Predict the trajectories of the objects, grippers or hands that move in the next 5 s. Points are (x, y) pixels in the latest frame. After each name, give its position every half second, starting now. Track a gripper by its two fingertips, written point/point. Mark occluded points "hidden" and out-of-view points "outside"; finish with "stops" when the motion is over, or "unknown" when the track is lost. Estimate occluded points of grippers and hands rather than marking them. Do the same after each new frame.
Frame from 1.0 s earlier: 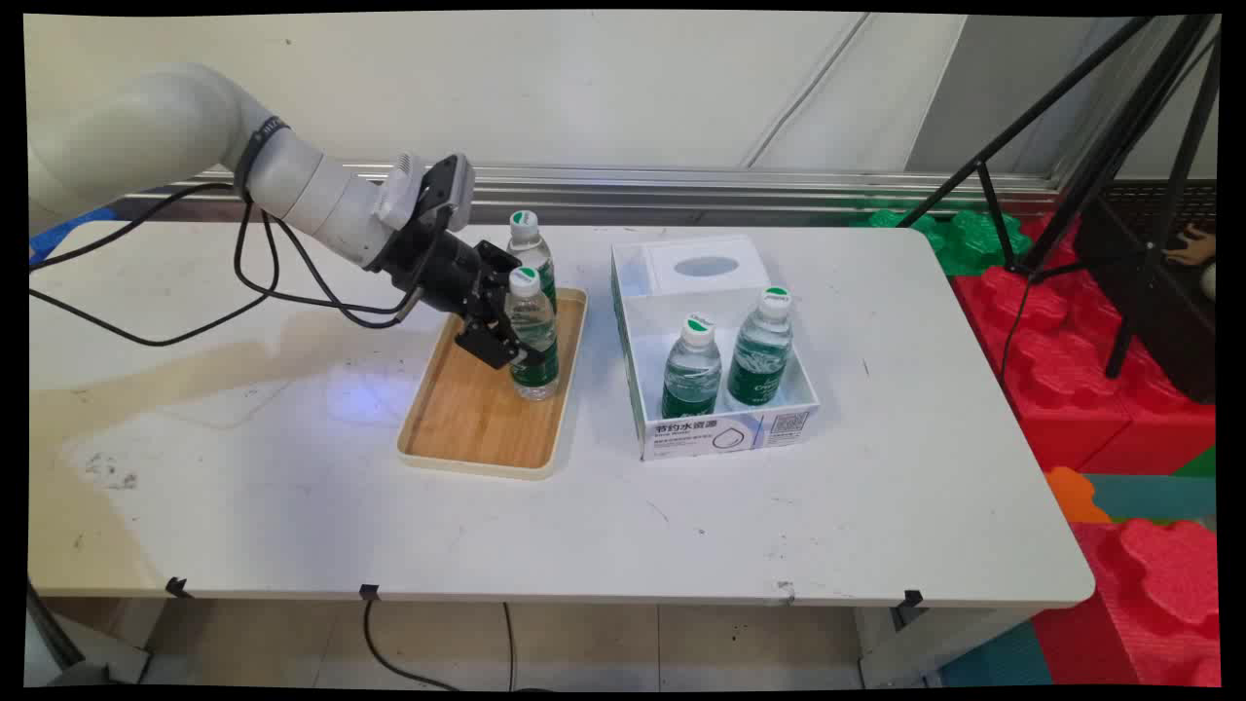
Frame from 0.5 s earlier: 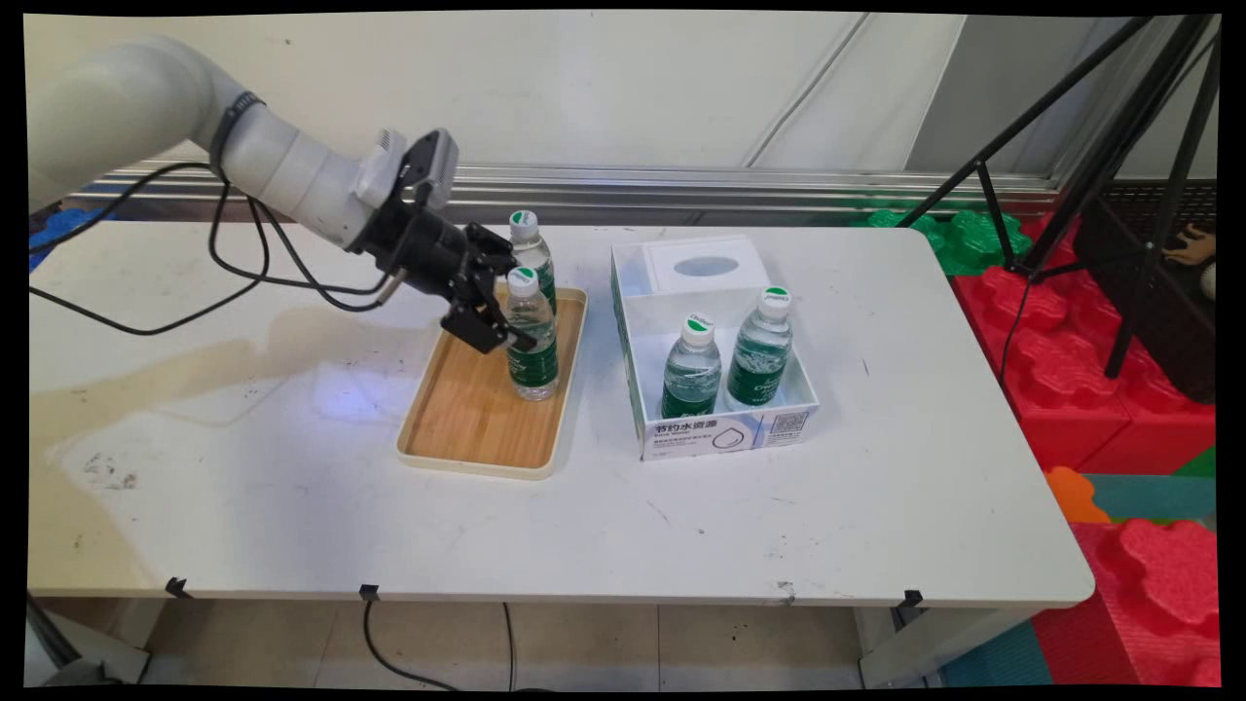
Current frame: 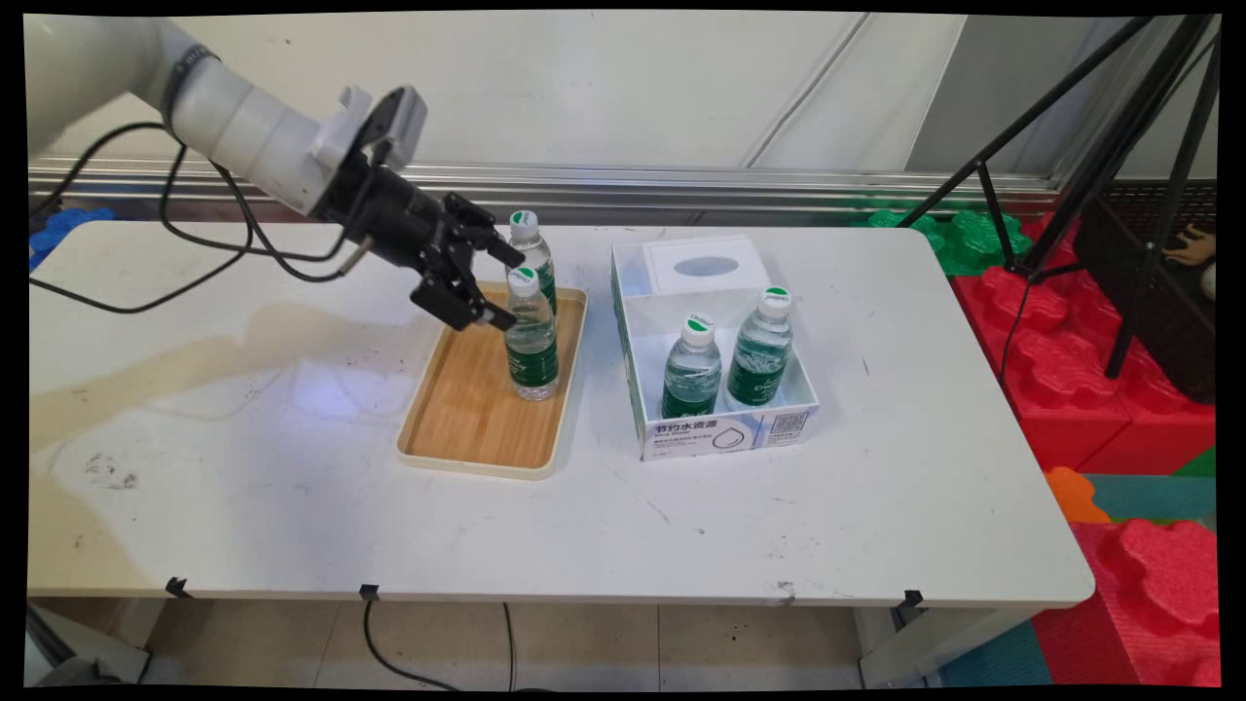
water bottle with green label: (691, 374) (691, 374) (691, 374) (691, 374) (691, 374) (693, 373) (698, 372) (698, 364) (691, 349) (663, 321) (615, 301)
black robot gripper: (512, 321)/(520, 259) (517, 307)/(532, 240) (559, 318)/(573, 248) (606, 348)/(618, 281) (654, 379)/(663, 315) (691, 400)/(698, 340) (708, 402)/(711, 350) (714, 393)/(714, 345) (707, 376)/(708, 328) (676, 348)/(680, 297) (628, 327)/(632, 276)

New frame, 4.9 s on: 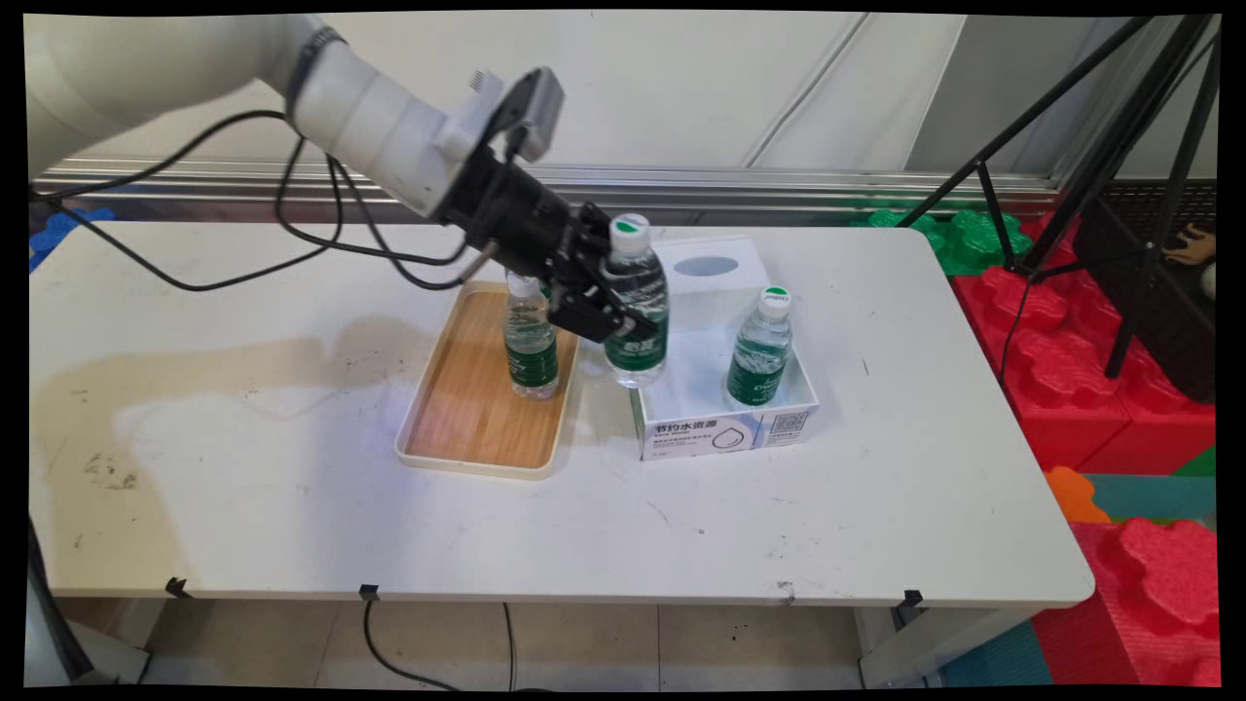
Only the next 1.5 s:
water bottle with green label: (635, 304) (560, 296) (505, 331) (487, 372)
black robot gripper: (648, 329)/(652, 278) (574, 323)/(578, 273) (515, 357)/(521, 306) (498, 399)/(504, 349)

